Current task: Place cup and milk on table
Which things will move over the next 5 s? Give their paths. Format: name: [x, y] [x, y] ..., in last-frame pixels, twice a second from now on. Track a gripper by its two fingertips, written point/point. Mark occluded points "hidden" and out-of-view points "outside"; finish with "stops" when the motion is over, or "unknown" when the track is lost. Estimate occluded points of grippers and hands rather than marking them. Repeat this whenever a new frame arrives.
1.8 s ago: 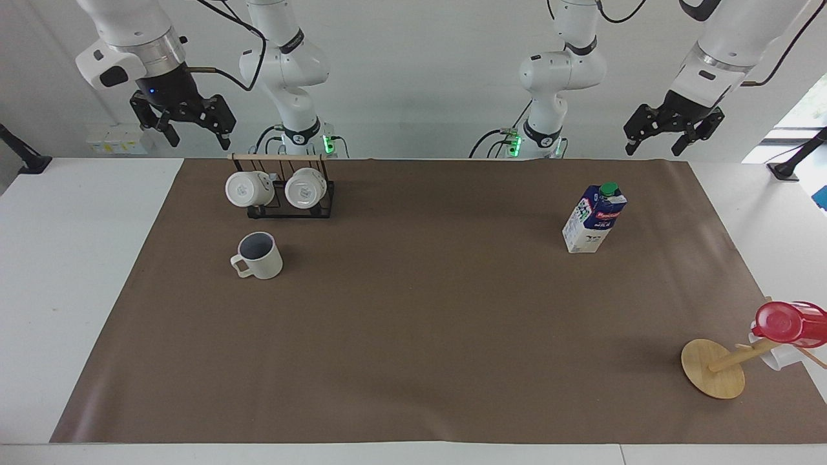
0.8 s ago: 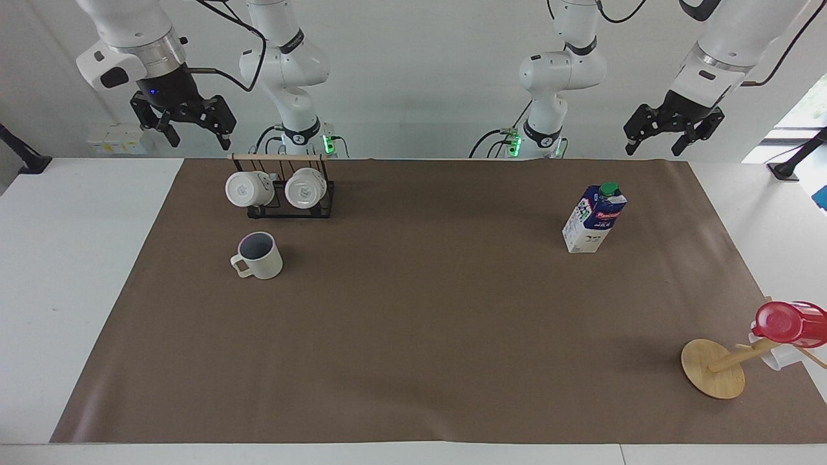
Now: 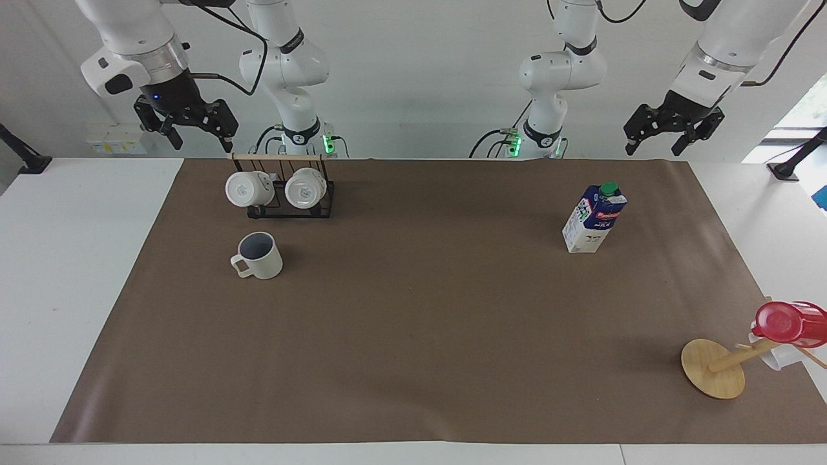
white mug with dark interior: [258, 256] [258, 256] [258, 256] [258, 256] [258, 256] [258, 256] [258, 259] [261, 262] [276, 247] [304, 226] [364, 224]
robot's right gripper: [180, 146]/[227, 149] [197, 175]/[241, 179] [231, 216]/[270, 219] [245, 237]/[281, 240] [251, 253]/[286, 256] [258, 257]/[282, 259] [273, 260]/[275, 261] [274, 266]/[276, 266] [272, 239]/[274, 240] [322, 228]/[324, 229] [383, 226]/[385, 226]

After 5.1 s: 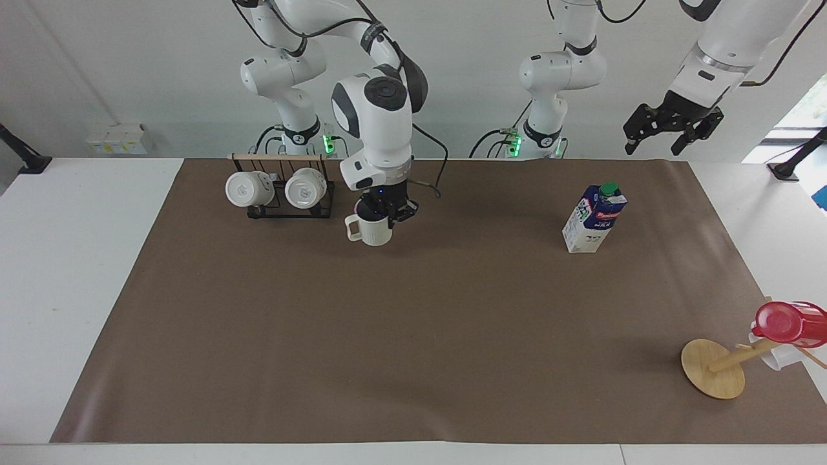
white mug with dark interior: [371, 223] [394, 232] [409, 239] stops
blue and white milk carton: [593, 220] [593, 220] [593, 220] [593, 220] [593, 220] [593, 220] [593, 220] [593, 220] [594, 217] [575, 208] [519, 200]
robot's left gripper: [631, 151]/[674, 152] [629, 150]/[672, 151] [620, 158]/[662, 158] [610, 170]/[651, 172] [604, 175]/[643, 177] [598, 188]/[637, 189] [589, 198]/[627, 200] [587, 204]/[622, 206] [596, 205]/[615, 207] [579, 193]/[596, 193] [519, 180]/[537, 180]
robot's right gripper: [389, 227]/[390, 227] [420, 234]/[421, 234] [426, 244]/[427, 245] [426, 247]/[428, 247] [426, 247]/[428, 247] [423, 247]/[431, 248] [415, 238]/[449, 245] [390, 214]/[428, 220] [339, 207]/[378, 212] [274, 198]/[315, 204] [222, 193]/[263, 199]

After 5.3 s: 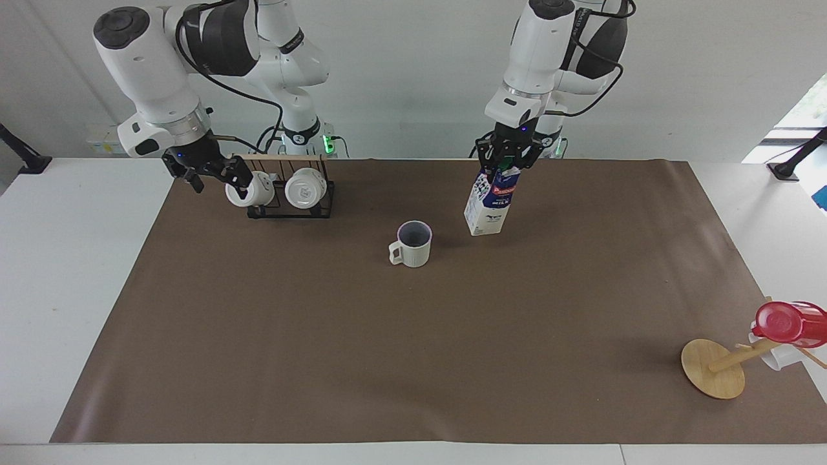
blue and white milk carton: [491, 199] [474, 216] [463, 224] [465, 231] [470, 233] stops
robot's left gripper: [491, 182]/[508, 182] [471, 201]/[488, 201] [456, 209]/[473, 207] [460, 217]/[478, 215] [463, 219]/[482, 218] [459, 218]/[486, 217] [456, 209]/[494, 207] [483, 184]/[523, 178] [557, 168]/[600, 165] [613, 153]/[658, 150] [624, 145]/[669, 143]
robot's right gripper: [201, 190]/[242, 196] [192, 172]/[236, 177] [182, 139]/[229, 144] stops

